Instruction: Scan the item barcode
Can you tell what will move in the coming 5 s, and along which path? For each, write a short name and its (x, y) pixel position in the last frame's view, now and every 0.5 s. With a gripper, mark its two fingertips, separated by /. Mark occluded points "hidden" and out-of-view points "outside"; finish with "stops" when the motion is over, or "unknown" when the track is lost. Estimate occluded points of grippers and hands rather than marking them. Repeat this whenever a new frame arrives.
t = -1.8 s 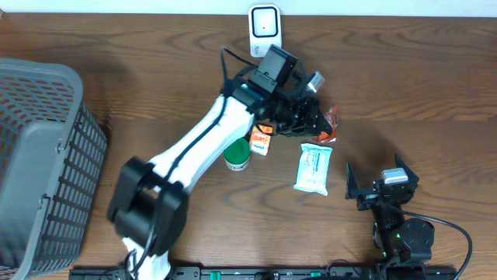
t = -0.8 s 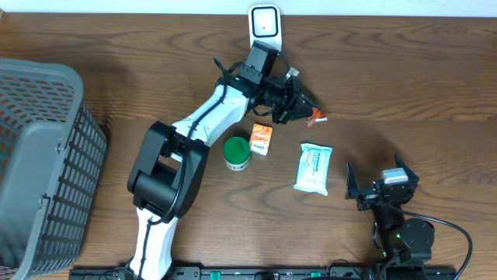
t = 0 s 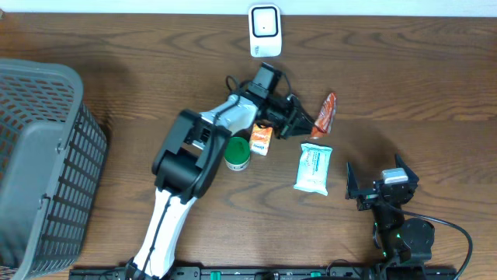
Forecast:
red candy bar: (325, 115) (299, 101) (296, 103) stops
robot's left gripper: (316, 130)/(317, 128) (285, 107)/(287, 101) (288, 97)/(293, 81) (248, 99)/(274, 84) (117, 65)/(151, 39) (43, 92)/(77, 59) (26, 97)/(59, 60) stops
robot's right gripper: (348, 162)/(391, 155) (348, 162)/(391, 155) (348, 162)/(391, 155) (348, 163)/(390, 155) (337, 174)/(376, 160) (329, 146)/(369, 131) (292, 127)/(319, 93) (283, 147)/(297, 113) (280, 150)/(292, 120) (285, 140)/(298, 113) (290, 128)/(303, 106)

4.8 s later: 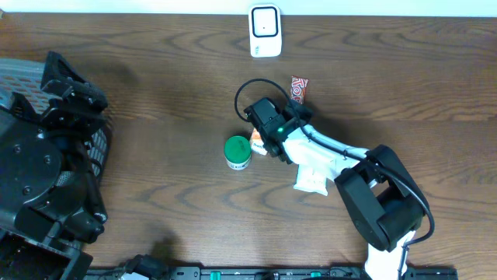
red candy bar: (296, 103) (296, 103) (296, 107) (295, 110) (286, 119) (304, 120) (315, 119) (305, 124) (298, 132) (302, 135) (311, 135)
robot's left gripper: (26, 97)/(59, 60) (26, 97)/(59, 60) (26, 97)/(59, 60) (26, 97)/(59, 60) (26, 97)/(59, 60) (26, 97)/(59, 60) (33, 93)/(66, 56) (37, 90)/(71, 53) (40, 88)/(74, 52) (40, 88)/(74, 52) (46, 84)/(81, 48)
robot's right gripper: (288, 133)/(303, 107) (287, 127)/(300, 106) (298, 118)/(300, 114) (298, 130)/(298, 130) (282, 127)/(282, 127) (302, 132)/(302, 132) (337, 131)/(337, 131) (310, 125)/(310, 125) (309, 130)/(309, 130) (329, 140)/(352, 155) (340, 110)/(340, 110)

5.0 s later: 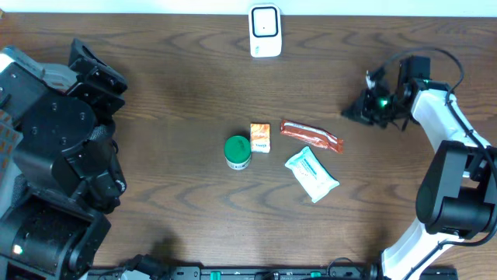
red candy bar: (311, 135) (307, 137) (310, 140) (332, 145) (332, 144) (331, 144) (332, 142) (335, 138) (332, 121) (310, 115) (297, 120)
robot's left gripper: (46, 84)/(81, 48) (46, 84)/(81, 48) (46, 84)/(81, 48) (46, 84)/(80, 48) (41, 86)/(75, 50) (35, 90)/(69, 53) (33, 91)/(66, 54) (30, 92)/(63, 54) stops
robot's right gripper: (340, 110)/(340, 110) (286, 127)/(286, 127) (283, 130)/(283, 130) (313, 133)/(341, 122) (328, 147)/(354, 135) (329, 157)/(355, 146) (334, 150)/(361, 140) (341, 146)/(341, 146) (345, 126)/(345, 126) (312, 137)/(312, 137) (303, 125)/(303, 125)

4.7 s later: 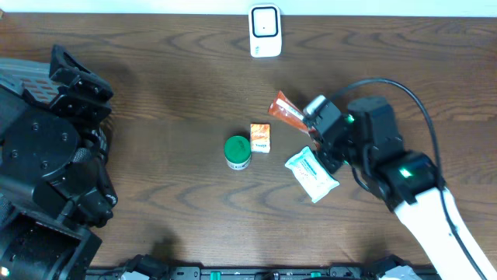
robot's right gripper: (310, 130)/(310, 130) (298, 131)/(309, 124) (297, 95)/(297, 95) (291, 121)/(291, 121) (285, 131)/(289, 130) (299, 119)/(327, 112) (304, 122)/(318, 124) (302, 127)/(315, 132) (295, 124)/(305, 129) (293, 122)/(303, 132) (288, 131)/(300, 139)

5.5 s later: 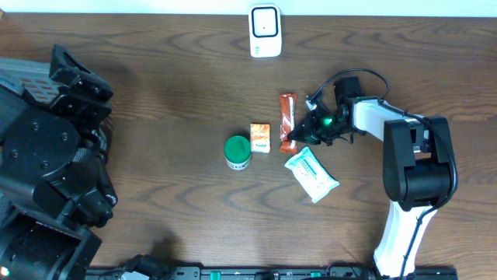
red candy bar: (288, 123) (315, 129) (322, 132) (322, 132) (322, 132) hidden hidden hidden (330, 121) (328, 125) (325, 129)
white and teal wipes packet: (312, 174) (322, 184) (325, 188) (325, 188) (325, 188) (325, 188) (325, 188) (325, 188) (325, 188) (325, 191) (324, 194)
robot's right gripper: (291, 141)/(291, 141) (321, 141)/(321, 141) (334, 125)/(337, 125) (313, 146)/(346, 147) (325, 150)/(326, 150) (341, 139)/(344, 139) (309, 142)/(346, 142) (324, 149)/(340, 184) (344, 111)/(331, 145) (341, 115)/(328, 144) (338, 136)/(326, 164)

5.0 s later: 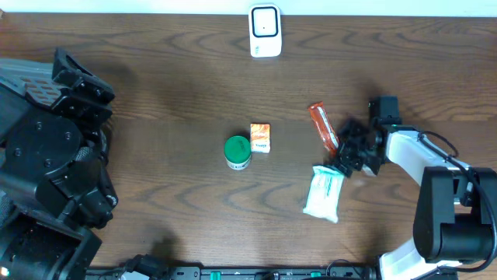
red candy bar: (325, 129) (322, 128) (317, 87) (301, 86) (279, 69) (295, 1) (278, 0) hidden (262, 9) (275, 25) (304, 37)
robot's right gripper: (338, 136)/(326, 164) (339, 151)/(339, 151) (342, 96)/(342, 96) (327, 70)/(327, 70) (300, 46)/(300, 46) outside outside outside (264, 22)/(264, 22) (264, 39)/(264, 39) (342, 25)/(342, 25)

